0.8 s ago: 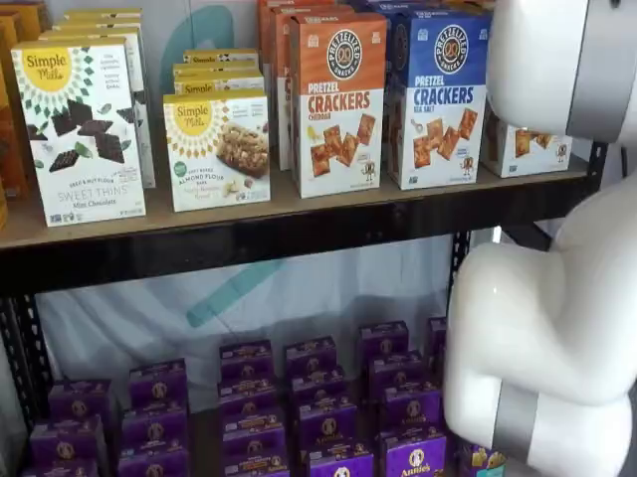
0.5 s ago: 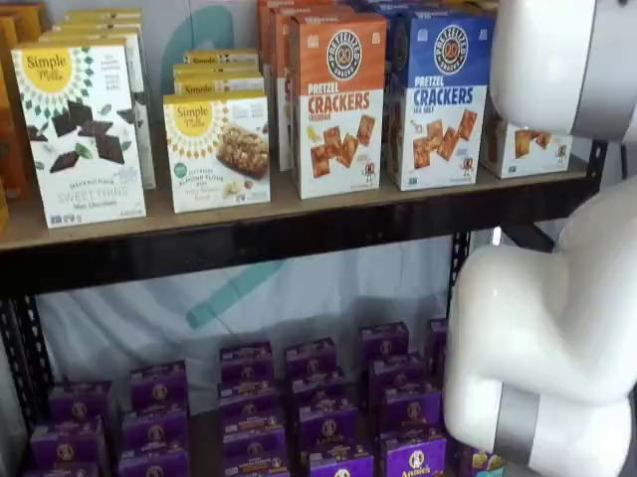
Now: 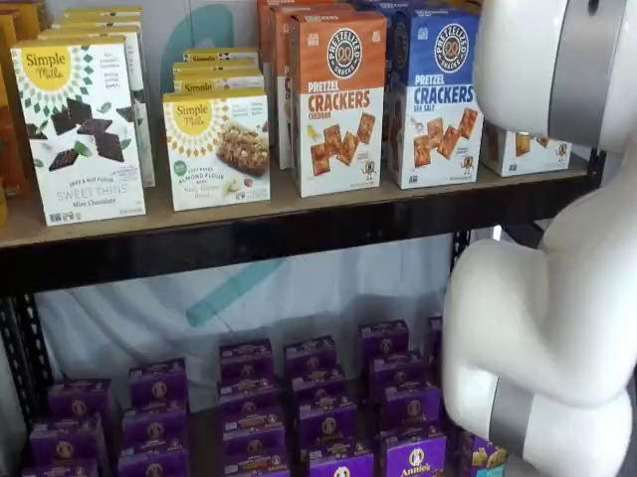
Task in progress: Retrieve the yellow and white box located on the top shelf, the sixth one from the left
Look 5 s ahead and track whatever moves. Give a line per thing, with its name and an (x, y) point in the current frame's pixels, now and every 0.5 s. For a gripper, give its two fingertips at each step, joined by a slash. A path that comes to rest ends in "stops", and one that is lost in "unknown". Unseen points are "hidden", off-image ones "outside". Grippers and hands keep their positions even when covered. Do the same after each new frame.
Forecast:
robot gripper: (510, 97)/(609, 92) (510, 95)/(608, 90) (510, 90)/(607, 85) (511, 76)/(607, 71) (511, 68)/(604, 63) (511, 64)/(603, 59) (512, 62)/(602, 57) (514, 62)/(599, 57) (515, 62)/(594, 57) (516, 61)/(593, 56) (520, 58)/(597, 53)

